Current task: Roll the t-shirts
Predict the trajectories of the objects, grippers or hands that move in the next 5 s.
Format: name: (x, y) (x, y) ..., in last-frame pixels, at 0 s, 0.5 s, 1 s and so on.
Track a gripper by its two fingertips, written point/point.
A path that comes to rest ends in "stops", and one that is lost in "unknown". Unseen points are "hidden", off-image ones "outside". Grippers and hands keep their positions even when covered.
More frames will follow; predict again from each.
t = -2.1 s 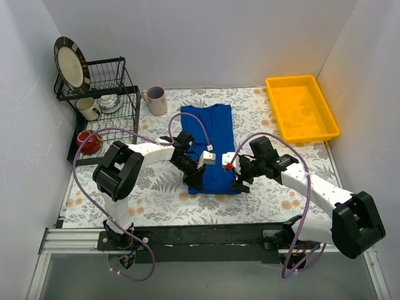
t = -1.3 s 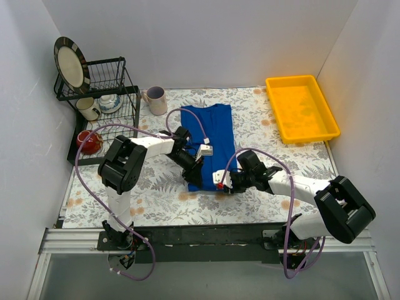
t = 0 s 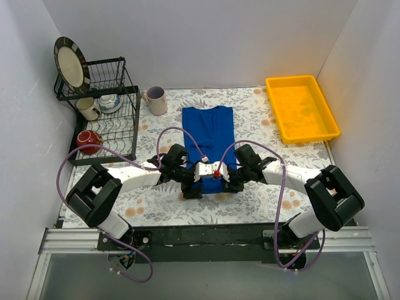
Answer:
robot's left gripper: (202, 183)/(203, 198) (200, 186)/(200, 189) (198, 190)/(198, 191) (198, 185)/(198, 185) (192, 175)/(193, 179) (197, 120)/(211, 135) (191, 171)/(195, 192) (205, 173)/(205, 192) (203, 176)/(203, 192) (205, 179)/(205, 181) (201, 181)/(202, 183)
robot's right gripper: (223, 190)/(223, 189) (224, 190)/(224, 189) (225, 190)/(225, 189) (225, 187)/(225, 187) (226, 186)/(226, 186) (225, 184)/(225, 183) (225, 183)/(225, 183) (224, 181)/(224, 181) (224, 180)/(224, 180) (224, 180)/(224, 180) (238, 159)/(240, 144)

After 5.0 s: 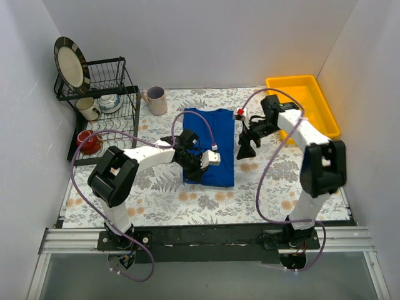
blue t-shirt: (209, 148) (209, 149) (209, 149) (209, 149) (210, 150) (210, 151) (210, 152) (209, 156) stops
robot's left gripper: (201, 181)/(201, 182) (206, 182)/(206, 183) (206, 181)/(206, 182) (207, 178)/(207, 181) (195, 167)/(197, 179) (202, 174)/(204, 186) (198, 184)/(198, 186) (195, 185)/(194, 187) (193, 182)/(193, 183) (188, 174)/(189, 176) (192, 180)/(192, 191)
robot's right gripper: (236, 159)/(238, 145) (233, 185)/(233, 164) (229, 189)/(228, 170) (226, 179)/(226, 178) (228, 181)/(227, 181) (227, 182)/(227, 181) (225, 182)/(225, 182) (225, 185)/(225, 185) (223, 182)/(223, 182) stops

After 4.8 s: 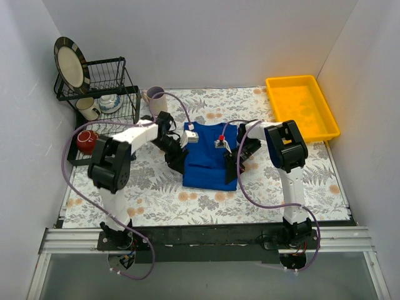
blue t-shirt: (211, 156) (210, 156) (209, 155) (207, 153) (205, 152) (204, 152) stops
robot's left gripper: (183, 168)/(185, 173) (194, 175)/(194, 187) (176, 166)/(180, 173) (186, 161)/(191, 171) (189, 172)/(189, 173) (174, 170)/(178, 175) (193, 173)/(194, 183) (187, 177)/(188, 188) (188, 178)/(188, 180) (187, 181)/(187, 182) (191, 179)/(191, 179)
robot's right gripper: (225, 182)/(225, 182) (225, 181)/(225, 181) (225, 179)/(225, 179) (223, 176)/(223, 176) (223, 176)/(223, 176) (220, 174)/(220, 174) (220, 174)/(220, 174) (220, 175)/(220, 175) (220, 175)/(220, 172) (228, 159)/(229, 146) (218, 178)/(216, 164)

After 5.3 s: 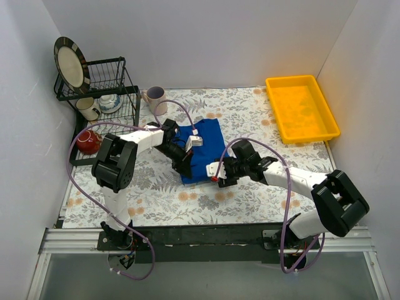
blue t-shirt: (201, 151) (201, 151) (201, 151) (200, 151) (199, 151) (201, 153) (207, 157) stops
robot's left gripper: (192, 177)/(192, 178) (191, 177)/(191, 178) (186, 174)/(188, 178) (186, 168)/(189, 181) (186, 172)/(188, 186) (186, 174)/(186, 177) (188, 175)/(188, 176) (186, 175)/(187, 175) (179, 170)/(182, 171) (187, 156)/(188, 169) (196, 167)/(195, 180)
robot's right gripper: (219, 180)/(217, 166) (218, 176)/(216, 163) (214, 166)/(214, 166) (215, 172)/(215, 172) (214, 172)/(214, 172) (215, 174)/(215, 174) (220, 176)/(220, 176) (217, 178)/(217, 178) (218, 175)/(218, 175) stops

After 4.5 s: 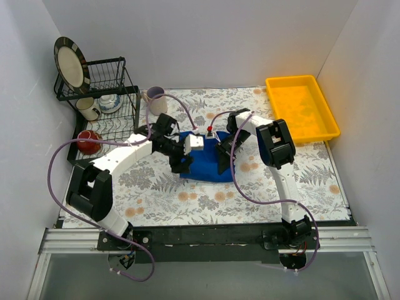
blue t-shirt: (206, 157) (207, 156) (207, 155) (208, 153) (207, 158) (206, 160) (204, 160) (204, 160) (203, 160) (204, 165) (205, 174)
robot's left gripper: (189, 159)/(190, 172) (195, 167)/(195, 181) (194, 168)/(193, 180) (196, 168)/(196, 173) (198, 176)/(198, 180) (197, 176)/(198, 180) (196, 175)/(196, 180) (184, 161)/(187, 176) (187, 166)/(191, 180) (188, 173)/(189, 177) (186, 180)/(186, 182)
robot's right gripper: (219, 173)/(219, 173) (219, 173)/(219, 173) (221, 169)/(221, 165) (234, 165)/(238, 145) (224, 175)/(223, 154) (225, 180)/(221, 160) (222, 173)/(221, 169) (220, 171)/(219, 167) (220, 172)/(220, 168) (221, 174)/(220, 171) (222, 187)/(221, 184)

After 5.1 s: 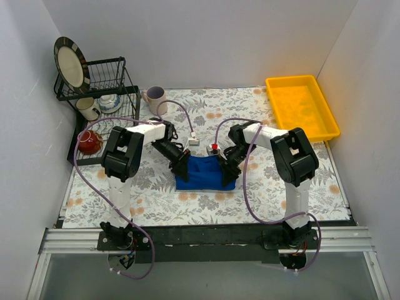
robot's left gripper: (187, 180)/(187, 181) (186, 178)/(187, 179) (174, 170)/(175, 177) (189, 175)/(188, 189) (192, 176)/(191, 190) (192, 177)/(190, 190) (192, 178)/(192, 185) (193, 178)/(193, 183) (190, 180)/(190, 183) (189, 182)/(189, 185) (187, 176)/(187, 179)
robot's right gripper: (223, 186)/(221, 184) (221, 184)/(220, 182) (222, 182)/(222, 182) (224, 182)/(224, 181) (224, 182)/(224, 181) (229, 168)/(229, 160) (233, 170)/(234, 149) (227, 190)/(221, 170) (223, 181)/(219, 161) (218, 173)/(215, 157) (220, 168)/(219, 165)

